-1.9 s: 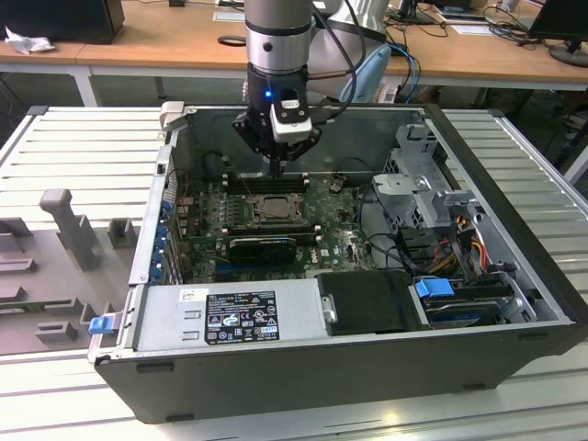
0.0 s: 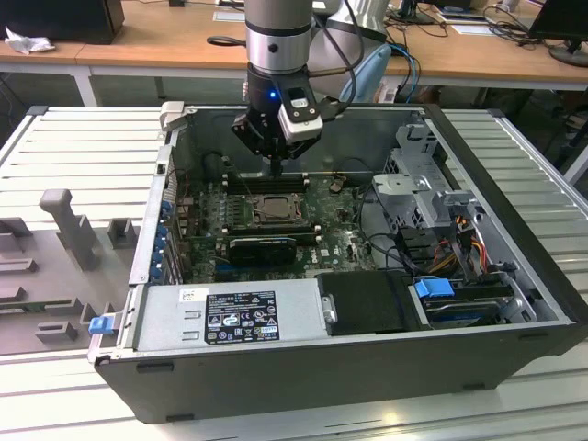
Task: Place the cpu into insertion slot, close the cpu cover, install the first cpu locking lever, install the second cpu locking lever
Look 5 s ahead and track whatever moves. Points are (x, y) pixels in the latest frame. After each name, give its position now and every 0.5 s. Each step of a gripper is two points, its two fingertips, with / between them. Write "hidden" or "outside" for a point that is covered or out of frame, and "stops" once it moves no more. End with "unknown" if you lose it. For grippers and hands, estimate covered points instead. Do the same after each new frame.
gripper: (277, 177)/(276, 177) (277, 177)/(276, 177) (276, 177)/(276, 177) (276, 177)/(276, 177) (272, 177)/(272, 177) (257, 177)/(257, 177) (241, 181)/(240, 181) (231, 182)/(231, 182) (229, 180)/(229, 180) (228, 176)/(228, 176) (230, 174)/(230, 174)

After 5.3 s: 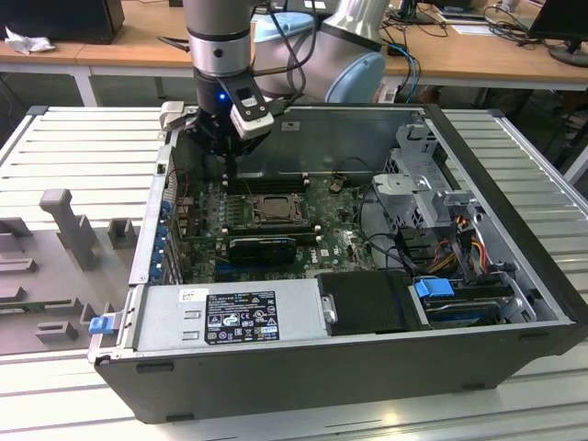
metal cpu locking lever: (246, 182) (247, 181) (249, 181) (250, 181) (251, 180) (252, 180) (253, 180) (259, 182) (265, 184) (271, 186) (271, 186)
gripper: (232, 174)/(232, 174) (235, 174)/(235, 174) (238, 174)/(238, 174) (241, 174)/(240, 174) (242, 174)/(242, 174) (244, 174)/(244, 174) (246, 174)/(246, 174) (249, 174)/(249, 174) stops

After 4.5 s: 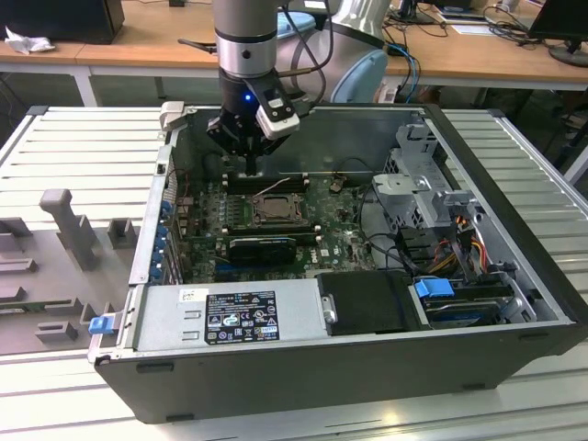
gripper: (252, 174)/(251, 174) (253, 174)/(253, 174) (256, 174)/(256, 174) (259, 174)/(259, 174) (262, 174)/(262, 174) (263, 174)/(263, 174) (265, 177)/(265, 177) (271, 180)/(270, 180) (276, 181)/(275, 181) stops

